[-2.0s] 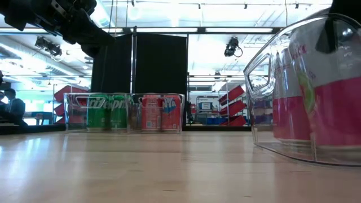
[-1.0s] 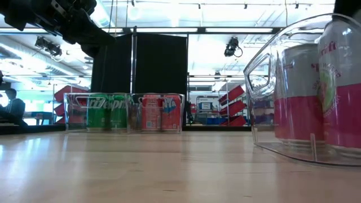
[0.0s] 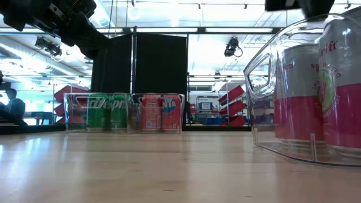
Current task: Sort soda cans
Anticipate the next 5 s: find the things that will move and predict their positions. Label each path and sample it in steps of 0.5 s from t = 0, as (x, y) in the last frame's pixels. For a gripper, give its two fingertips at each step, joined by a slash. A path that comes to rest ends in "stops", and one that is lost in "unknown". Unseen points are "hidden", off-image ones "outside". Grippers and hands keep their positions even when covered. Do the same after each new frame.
clear plastic bin: (319, 92) (310, 97) (286, 102) (261, 105) (250, 106) (248, 107) (248, 107) (247, 107) (245, 109) stops
pink and white Spindrift can: (354, 88) (321, 91) (260, 98) (218, 105) (211, 107) (210, 107) (210, 107) (211, 108) (212, 109) (213, 110) (215, 110)
pink and white Spindrift can: (303, 97) (287, 99) (262, 103) (247, 106) hidden hidden hidden hidden hidden (240, 111) (240, 111)
pink and white Spindrift can: hidden hidden hidden (263, 100) (237, 103) (235, 104) (235, 104) (232, 104) (228, 106) (225, 107) (228, 108)
pink and white Spindrift can: hidden (359, 101) (337, 101) (303, 102) (282, 104) (279, 104) (279, 104) (276, 105) (270, 105) (265, 106) (266, 107)
robot's left gripper: (113, 45)/(113, 45) (112, 47)/(112, 47) (112, 48)/(112, 48) (111, 49)/(111, 49) (110, 52)/(110, 52) (110, 50)/(110, 50) (131, 31)/(131, 31) (202, 38)/(202, 38) (252, 79)/(252, 79) (224, 97)/(224, 97) (276, 69)/(276, 69)
robot's right gripper: (319, 13)/(319, 14) (253, 69)/(253, 69) (210, 85)/(210, 85) (203, 94)/(203, 94) (209, 96)/(209, 96) (208, 75)/(208, 75) (239, 17)/(239, 17) (264, 39)/(264, 39) (264, 38)/(264, 38) (265, 38)/(265, 38) (269, 43)/(269, 43)

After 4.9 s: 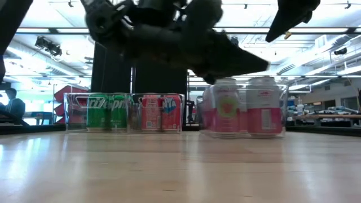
clear plastic bin: (243, 111) (248, 112) (248, 112) (231, 113) (224, 114) (221, 114) (221, 114) (218, 114) stops
pink and white Spindrift can: (214, 110) (219, 111) (219, 111) (208, 112) (203, 113) (200, 113) (200, 113) (199, 113) hidden hidden hidden
pink and white Spindrift can: (240, 111) hidden hidden hidden (221, 113) (221, 113) (220, 113) (217, 113) stops
pink and white Spindrift can: (226, 108) (238, 108) (238, 108) (223, 110) (214, 111) (210, 111) (209, 111) (202, 112) stops
pink and white Spindrift can: (264, 107) (273, 108) (273, 108) (254, 110) (244, 111) (240, 111) (239, 111) (232, 111) (228, 111) stops
robot's left gripper: (264, 67)/(264, 67) (280, 77)/(280, 77) (208, 31)/(208, 31) (170, 34)/(170, 34) (169, 36)/(169, 36) (168, 38)/(168, 38) (166, 41)/(166, 41) (161, 37)/(161, 37) (153, 16)/(153, 16) (134, 25)/(134, 25) (129, 29)/(129, 29)
robot's right gripper: (267, 41)/(267, 41) (272, 45)/(272, 45) (305, 86)/(305, 86) (262, 100)/(262, 100) (238, 92)/(238, 92) (248, 84)/(248, 84) (253, 99)/(253, 99) (243, 97)/(243, 97) (240, 88)/(240, 88) (230, 71)/(230, 71) (260, 58)/(260, 58)

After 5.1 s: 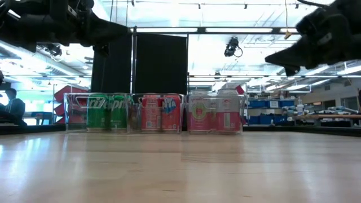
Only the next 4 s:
robot's left gripper: (128, 29)/(128, 29) (116, 26)/(116, 26) (98, 38)/(98, 38) (96, 54)/(96, 54) (96, 50)/(96, 50) stops
robot's right gripper: (264, 59)/(264, 59) (278, 64)/(278, 64) (281, 62)/(281, 62) (278, 65)/(278, 65) (275, 68)/(275, 68) stops

